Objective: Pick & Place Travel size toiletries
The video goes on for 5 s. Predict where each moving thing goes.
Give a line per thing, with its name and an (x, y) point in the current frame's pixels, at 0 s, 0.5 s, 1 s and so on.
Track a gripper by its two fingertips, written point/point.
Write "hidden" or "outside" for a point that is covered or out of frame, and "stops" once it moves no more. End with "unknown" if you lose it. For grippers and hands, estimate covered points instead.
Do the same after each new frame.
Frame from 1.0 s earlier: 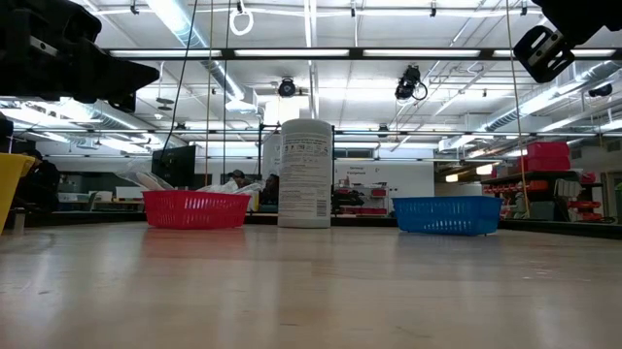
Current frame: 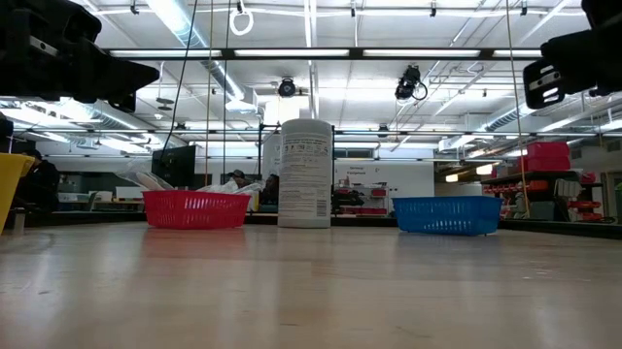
robot's right gripper: (547, 47)/(541, 50) (537, 75)/(531, 77) (516, 84)/(512, 86) (491, 93)/(489, 94) (486, 91)/(484, 93) stops

